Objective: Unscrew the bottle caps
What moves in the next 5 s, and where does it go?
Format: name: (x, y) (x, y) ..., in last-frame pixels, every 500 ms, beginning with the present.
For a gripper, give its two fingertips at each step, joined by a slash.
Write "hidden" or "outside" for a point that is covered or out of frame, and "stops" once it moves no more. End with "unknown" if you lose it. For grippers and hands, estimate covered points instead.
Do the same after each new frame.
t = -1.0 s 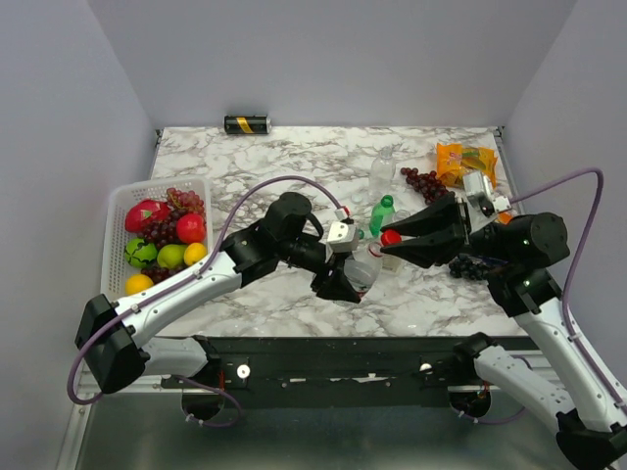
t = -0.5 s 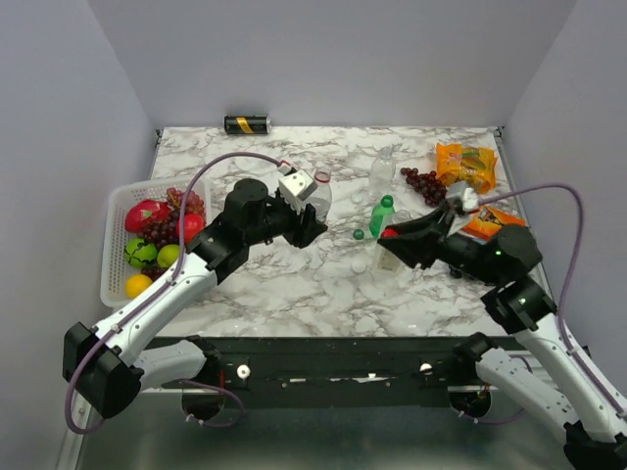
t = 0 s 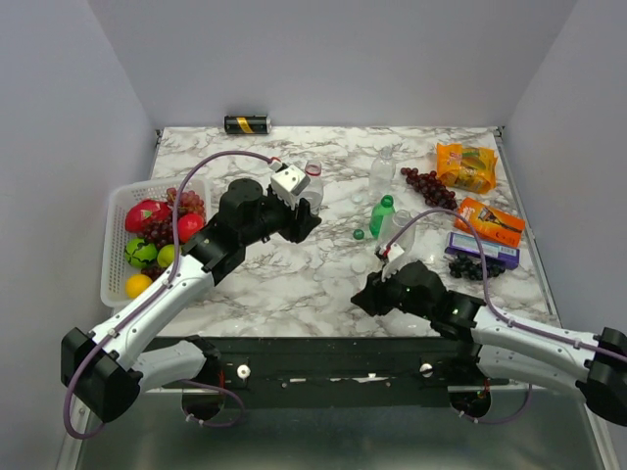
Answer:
clear bottle with red label: (310, 196) (310, 196) (311, 197) (322, 206) (348, 236) (353, 253) (353, 258) (361, 270) (397, 284) stops
robot's left gripper: (308, 207)/(321, 219) (307, 206)/(321, 219) (308, 207)/(322, 219) (322, 219)/(334, 235) (343, 241)/(350, 260) (353, 254)/(357, 274) (350, 254)/(356, 282) (354, 253)/(360, 289) (324, 216)/(342, 248) (318, 211)/(339, 241) (318, 211)/(339, 240)
robot's right gripper: (353, 296)/(360, 291) (356, 301)/(365, 297) (352, 297)/(365, 293) (346, 280)/(359, 273) (370, 217)/(387, 207) (354, 227)/(364, 220) (354, 232)/(362, 225) (362, 239)/(371, 233) (393, 258)/(405, 255) (398, 257)/(410, 255) (389, 261)/(417, 254)

